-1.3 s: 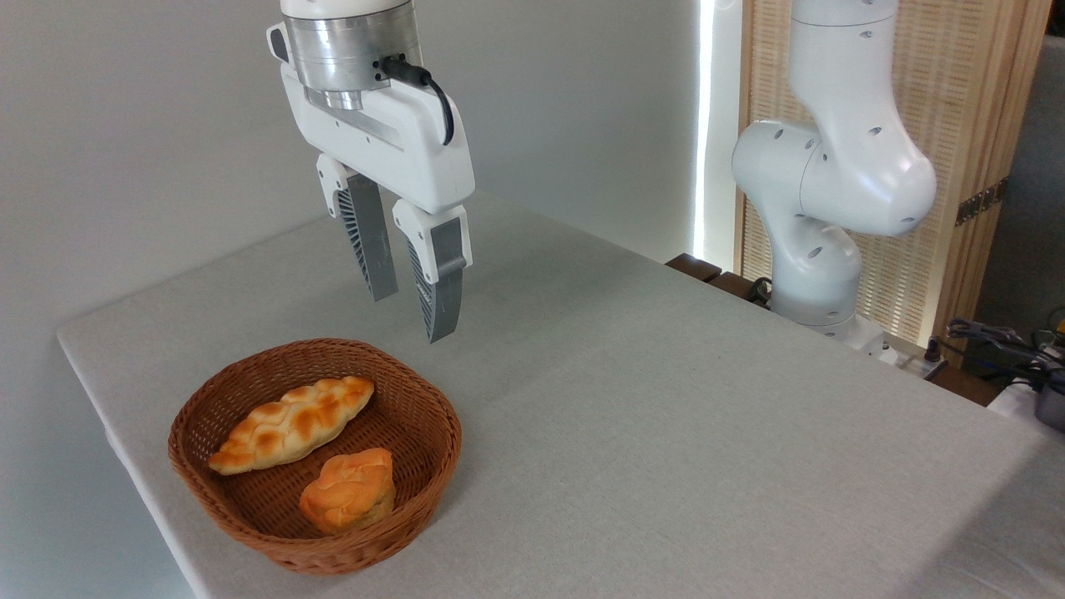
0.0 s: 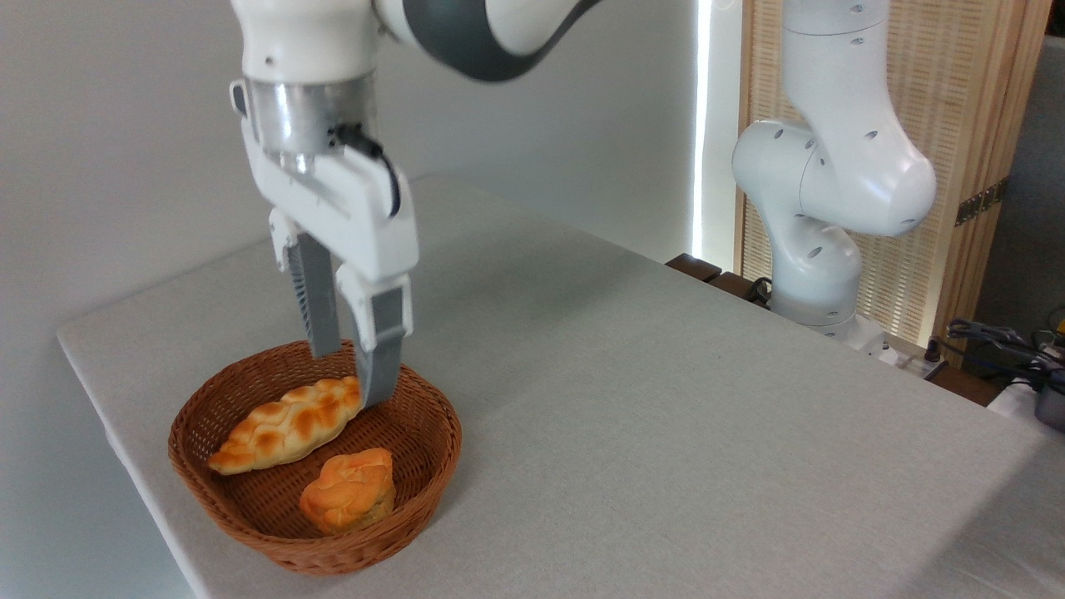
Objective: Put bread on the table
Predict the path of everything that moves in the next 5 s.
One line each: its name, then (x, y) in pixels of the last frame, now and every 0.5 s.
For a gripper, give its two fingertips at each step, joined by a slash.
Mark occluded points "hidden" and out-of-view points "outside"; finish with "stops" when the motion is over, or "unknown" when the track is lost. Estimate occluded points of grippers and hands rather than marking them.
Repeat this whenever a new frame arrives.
round orange bread roll: (349, 491) (349, 491) (350, 484) (354, 482) (354, 482) (344, 443) (501, 358) (562, 428) stops
robot gripper: (326, 354)/(376, 403) (322, 431)/(346, 488) (334, 455)/(351, 510) (341, 469)/(353, 514) (340, 475)/(346, 505) (331, 429)/(336, 456) (479, 353)/(494, 373) (503, 368)/(522, 408) (463, 336)/(497, 375) (423, 304)/(471, 342) (391, 278)/(451, 316)

